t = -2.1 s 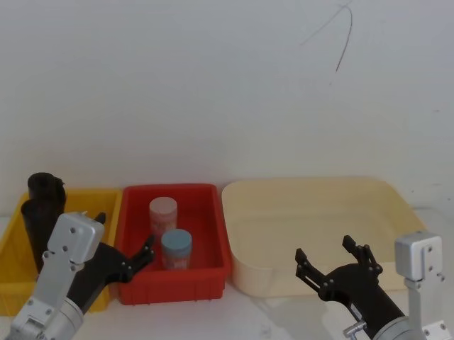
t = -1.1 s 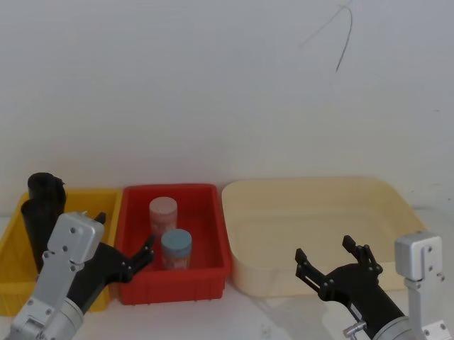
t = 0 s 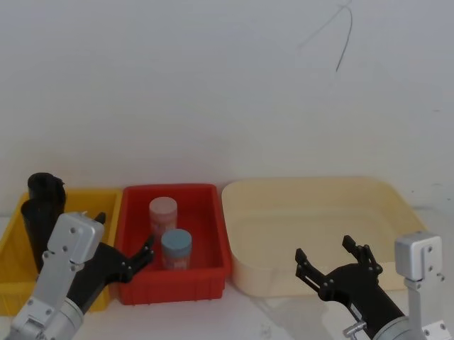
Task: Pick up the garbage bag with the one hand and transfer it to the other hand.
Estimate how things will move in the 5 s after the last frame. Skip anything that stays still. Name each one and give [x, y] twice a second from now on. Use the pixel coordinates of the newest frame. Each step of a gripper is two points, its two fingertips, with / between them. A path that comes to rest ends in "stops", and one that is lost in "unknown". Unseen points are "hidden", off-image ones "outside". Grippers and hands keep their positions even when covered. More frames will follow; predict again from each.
left gripper: [101, 215]/[150, 239] [103, 209]/[152, 232] [97, 189]/[144, 210] [57, 186]/[105, 207] [22, 199]/[58, 217] [0, 204]/[31, 221] [0, 201]/[34, 220] [5, 203]/[44, 222] [18, 204]/[60, 220] [29, 205]/[70, 218] [39, 206]/[70, 217]
right gripper: [300, 253]/[348, 240] [286, 243]/[333, 231] [239, 211]/[285, 201] [189, 193]/[234, 181] [161, 192]/[206, 177] [144, 194]/[189, 177] [146, 201]/[191, 183] [153, 205]/[196, 187] [159, 206]/[202, 189] [162, 210]/[204, 194] [158, 220]/[200, 203]

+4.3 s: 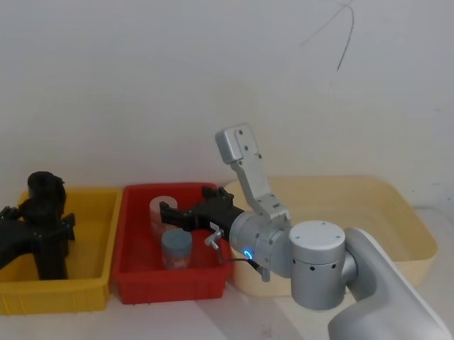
black garbage bag roll: [45, 244] [47, 244] [49, 243] [50, 243] [50, 243] [50, 243] [50, 243] [50, 243] [50, 243] [52, 215] [67, 152]
toothpick jar with blue lid: [176, 251] [176, 251] [176, 251] [176, 251] [176, 251] [176, 251] [175, 251] [175, 251] [175, 251] [175, 221] [189, 161]
left gripper: [26, 204]/[70, 219] [35, 205]/[70, 218] [45, 207]/[70, 217] [51, 208]/[70, 216] [51, 208]/[70, 216] [51, 208]/[70, 216] [51, 208]/[70, 216] [51, 208]/[70, 216] [51, 208]/[70, 216] [57, 180]/[75, 190] [75, 119]/[93, 130]
right gripper: [163, 206]/[206, 191] [159, 216]/[201, 200] [156, 226]/[197, 209] [153, 234]/[194, 216] [154, 242]/[194, 223] [154, 249]/[194, 229] [159, 247]/[188, 231] [160, 246]/[187, 232] [160, 246]/[187, 232] [159, 210]/[187, 198] [177, 147]/[206, 137]

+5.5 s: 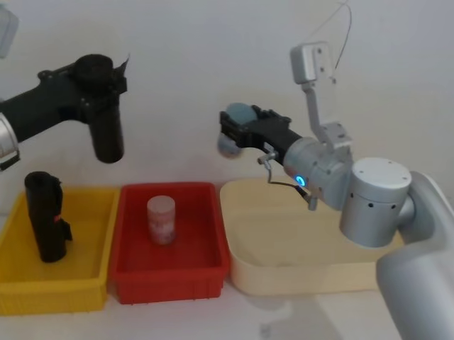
black garbage bag roll: [102, 107] [143, 109] [164, 116] [179, 121] [181, 121] [181, 121] [182, 121] [183, 122] [183, 122] [186, 121] [188, 119]
toothpick jar with blue lid: [235, 130] [295, 149] [309, 194] [298, 219] [286, 217] [290, 218] [291, 218] [291, 219] [291, 219] hidden hidden
left gripper: [106, 72]/[123, 84] [143, 72]/[157, 84] [164, 79]/[178, 91] [179, 85]/[192, 97] [180, 85]/[194, 97] stops
right gripper: [223, 116]/[254, 109] [284, 135]/[315, 130] [301, 147]/[335, 144] [309, 157]/[351, 154] [294, 160]/[337, 155] [265, 162]/[307, 152] [226, 159]/[267, 144] [184, 155]/[225, 135] [170, 142]/[212, 123] [170, 129]/[214, 113] [170, 122]/[207, 109]

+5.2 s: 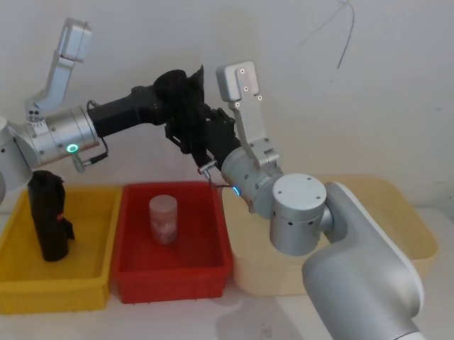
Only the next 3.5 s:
black garbage bag roll: [189, 118] [189, 118] [192, 121] [211, 137] [254, 154] [297, 172] [315, 213] [327, 260]
toothpick jar with blue lid: hidden hidden hidden hidden hidden [299, 219] [311, 219] [327, 219]
right gripper: [170, 120]/[203, 108] [173, 119]/[200, 108] [175, 119]/[201, 108] [190, 117]/[218, 107] [235, 112]/[274, 105] [280, 107]/[329, 104] [298, 106]/[352, 104] [309, 107]/[366, 105]

